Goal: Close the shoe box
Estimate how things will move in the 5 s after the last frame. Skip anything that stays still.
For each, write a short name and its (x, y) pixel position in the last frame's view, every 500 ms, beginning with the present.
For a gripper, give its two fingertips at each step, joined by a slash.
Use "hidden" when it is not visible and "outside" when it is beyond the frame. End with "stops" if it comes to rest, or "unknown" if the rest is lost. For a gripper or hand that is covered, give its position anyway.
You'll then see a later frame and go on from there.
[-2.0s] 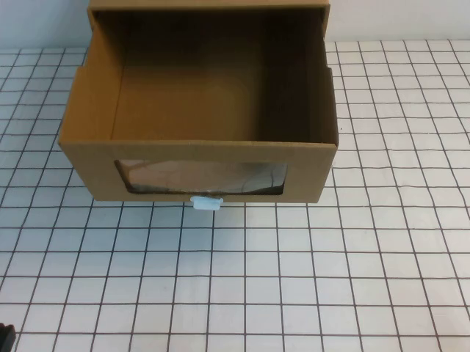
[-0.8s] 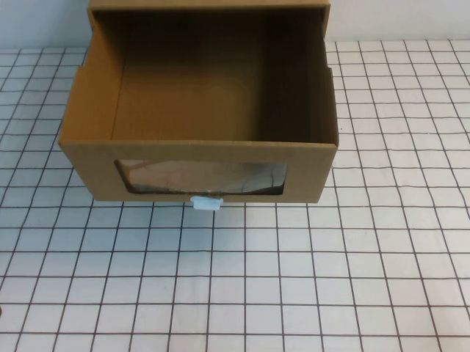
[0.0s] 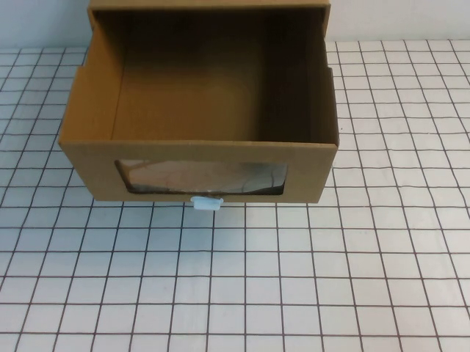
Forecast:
brown cardboard shoe box drawer: (201, 103) (201, 103) (201, 103) (201, 103) (201, 103) (201, 103) (203, 105) (206, 101) (213, 79) (220, 69) (223, 67)
robot's right gripper: outside outside outside outside (401, 147)/(402, 147) (245, 255)/(245, 255) (151, 278)/(151, 278) (153, 190)/(153, 190) (164, 109)/(164, 109) (174, 86)/(174, 86) (175, 87)/(175, 86)

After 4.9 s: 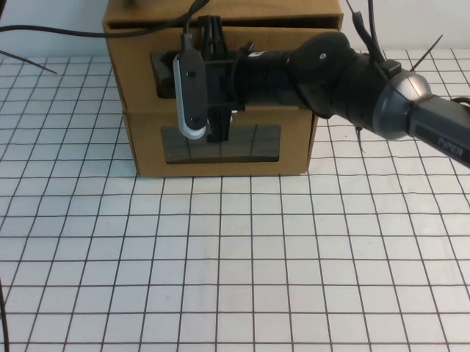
brown cardboard shoe box drawer: (222, 67) (226, 67) (224, 66) (222, 59) (221, 51) stops
robot's left gripper: outside outside outside outside outside outside (66, 2)/(66, 2) outside outside outside outside
robot's right gripper: (174, 87)/(174, 87) (180, 88)/(180, 87) (180, 59)/(180, 59) (196, 50)/(196, 50) outside outside outside outside outside outside outside

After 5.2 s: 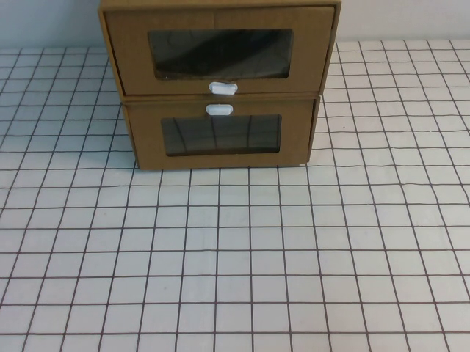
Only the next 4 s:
robot's left gripper: outside outside outside outside outside outside outside outside (9, 339)/(9, 339)

